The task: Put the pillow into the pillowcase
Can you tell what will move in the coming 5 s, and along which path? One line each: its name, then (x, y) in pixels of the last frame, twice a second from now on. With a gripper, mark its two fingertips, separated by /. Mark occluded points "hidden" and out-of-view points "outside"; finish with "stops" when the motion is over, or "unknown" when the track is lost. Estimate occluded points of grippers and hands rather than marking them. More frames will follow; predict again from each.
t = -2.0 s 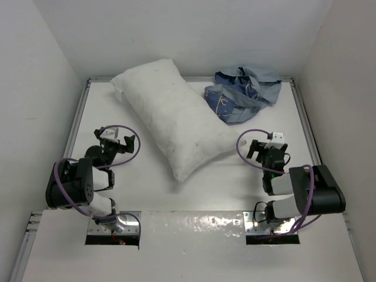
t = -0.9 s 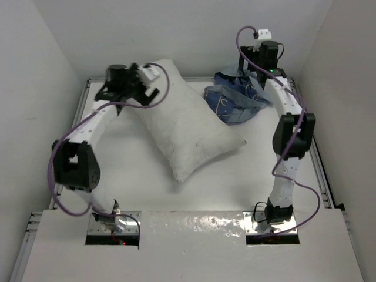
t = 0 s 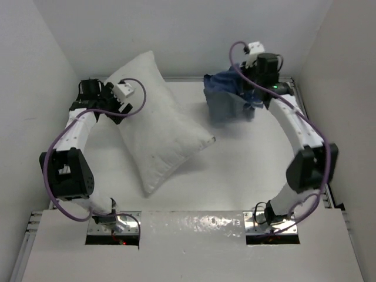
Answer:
blue pillowcase: (233, 95) (223, 91) (222, 98) (223, 97) (222, 105) (222, 112) (223, 112) (219, 102) (206, 86) (213, 90) (238, 114)
robot's left gripper: (116, 101)/(128, 115) (178, 73)/(187, 93) (195, 88)/(200, 95) (187, 20)/(188, 21) (193, 24)/(194, 26) (185, 54)/(186, 55) (182, 49)/(182, 51) (164, 34)/(165, 34) outside (203, 43)/(214, 51) (192, 39)/(200, 46)
robot's right gripper: (241, 80)/(242, 80) (237, 62)/(238, 62) (225, 73)/(225, 73) (259, 36)/(260, 36) (269, 70)/(276, 70) (252, 109)/(271, 104) (184, 119)/(200, 106) (172, 100)/(172, 99) (172, 65)/(172, 64) (283, 86)/(283, 86) (281, 101)/(282, 101)

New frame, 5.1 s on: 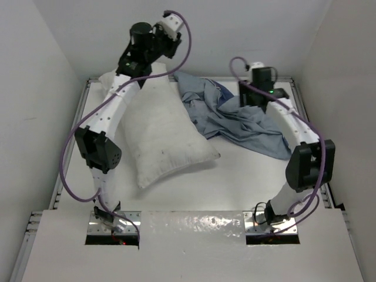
white pillow: (157, 126) (157, 126) (143, 131) (121, 142) (120, 140) (122, 136) (133, 128) (137, 125) (137, 125) (138, 125) (145, 123)
blue pillowcase: (239, 116) (239, 116) (239, 116) (240, 114) (240, 114) (242, 115) (247, 119) (249, 120) stops
robot's left gripper: (174, 36)/(179, 40) (148, 92)/(160, 103) (121, 105)/(122, 105) (130, 90)/(143, 105) (164, 111)/(167, 128) (164, 113)/(164, 114) (171, 100)/(172, 101) (173, 94)/(174, 96) (173, 94)/(173, 96) (177, 100)/(177, 101) (189, 107)/(189, 108)
robot's right gripper: (244, 101)/(258, 99) (217, 108)/(230, 106) (233, 98)/(234, 98) (226, 89)/(244, 88) (212, 112)/(226, 113) (225, 132)/(225, 132) (226, 138)/(241, 134) (210, 104)/(219, 104) (211, 114)/(212, 114) (216, 95)/(217, 95) (205, 93)/(205, 93)

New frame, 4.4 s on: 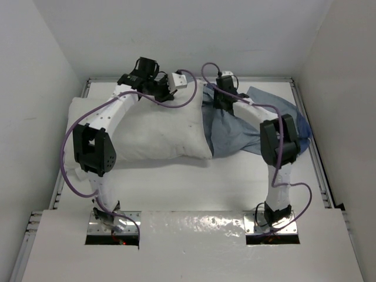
white pillow: (137, 126) (144, 123) (150, 120) (150, 119) (150, 119) (150, 120) (151, 117) (152, 115) (154, 116) stops
blue pillowcase: (250, 120) (252, 120) (254, 119) (254, 119) (254, 119) (255, 118) (251, 123) (248, 135) (248, 139) stops
robot's left gripper: (174, 98)/(174, 99) (188, 109)/(188, 110) (190, 88)/(191, 89) (188, 69)/(197, 87) (192, 77)/(194, 90) (191, 117)/(191, 124) (191, 97)/(191, 98) (193, 95)/(193, 96) (196, 103)/(198, 108) (199, 101)/(200, 116) (202, 116)/(202, 118)
robot's right gripper: (216, 104)/(217, 104) (207, 90)/(207, 90) (207, 101)/(207, 101) (200, 98)/(218, 92) (223, 116)/(241, 117) (225, 131)/(232, 133) (227, 132)/(227, 132) (220, 136)/(220, 135) (228, 129)/(229, 129) (225, 118)/(229, 118) (225, 124)/(226, 124)

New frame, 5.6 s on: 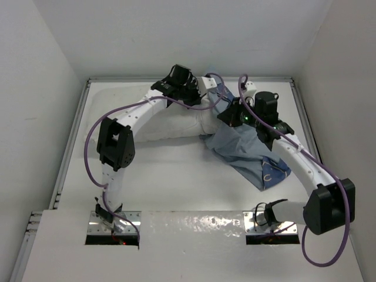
white pillow: (153, 115) (153, 114) (152, 114) (153, 116) (172, 128) (219, 147) (219, 148) (218, 147) (223, 131) (230, 122) (227, 125)
blue pillowcase: (246, 137) (245, 137) (244, 137) (243, 134) (231, 120) (206, 94) (206, 93) (208, 92) (210, 89) (196, 88) (183, 91)
robot's left gripper: (199, 101)/(199, 102) (202, 105)/(204, 112) (151, 54)/(165, 67) (139, 85)/(152, 93) (161, 102)/(168, 113) (185, 99)/(191, 113) (151, 93)/(161, 103) (156, 106)/(158, 108) (158, 108)/(158, 109) (183, 108)/(183, 109) (171, 96)/(174, 106)
robot's right gripper: (217, 116)/(217, 116) (205, 114)/(208, 114) (203, 110)/(217, 113) (213, 125)/(224, 130) (204, 95)/(206, 96) (202, 85)/(218, 88) (195, 94)/(213, 90) (178, 124)/(187, 118) (198, 97)/(198, 97) (194, 95)/(194, 95) (181, 104)/(194, 103)

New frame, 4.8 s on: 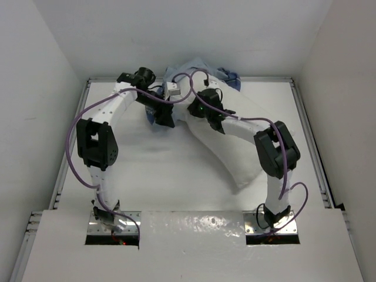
white pillow: (229, 125) (223, 125) (223, 125) (212, 136) (214, 143) (219, 149) (220, 149) (222, 146) (221, 139) (219, 128) (217, 130)
blue pillowcase: (189, 88) (176, 94) (176, 94) (168, 100) (177, 94) (188, 93) (198, 93) (200, 91) (199, 88) (183, 84) (176, 88)
robot's left gripper: (174, 117)/(175, 126) (171, 70)/(178, 80) (178, 78)/(179, 79) (185, 74)/(185, 75) (184, 103)/(185, 104) (174, 93)/(182, 107) (142, 95)/(149, 100) (155, 108)/(158, 110) (158, 108)/(159, 109) (173, 99)/(174, 100) (178, 111)/(178, 114)
robot's right gripper: (189, 107)/(191, 107) (200, 81)/(210, 80) (208, 77)/(222, 79) (188, 99)/(188, 99) (207, 92)/(207, 93) (219, 92)/(236, 98) (186, 94)/(199, 86) (176, 121)/(190, 109) (190, 94)/(190, 94) (191, 72)/(191, 72) (187, 79)/(187, 79)

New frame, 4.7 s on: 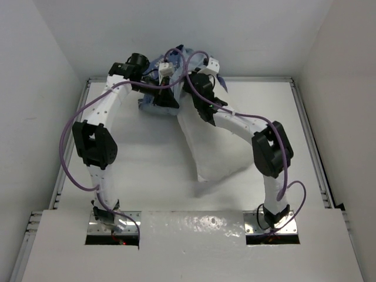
white pillow: (218, 125) (217, 132) (216, 140) (216, 145) (219, 145) (226, 129) (225, 119) (216, 126) (210, 131) (210, 134) (207, 143)
blue pillowcase: (177, 82) (176, 91) (174, 100) (173, 106) (178, 104) (176, 99) (163, 106) (147, 129) (135, 145) stops
robot's left gripper: (179, 106)/(179, 107) (175, 105)/(176, 115) (152, 62)/(161, 73) (142, 66)/(157, 69) (168, 83)/(173, 83) (173, 61)/(174, 62) (146, 88)/(147, 89) (109, 134)/(110, 135) (123, 75)/(138, 89) (157, 109)/(161, 112) (163, 97)/(163, 97)
robot's right gripper: (188, 75)/(188, 76) (188, 88)/(189, 88) (187, 89)/(192, 88) (155, 117)/(173, 112) (171, 117)/(172, 117) (207, 85)/(208, 85) (172, 126)/(186, 117) (188, 96)/(204, 83) (187, 93)/(199, 85) (182, 118)/(190, 112) (183, 123)/(183, 123)

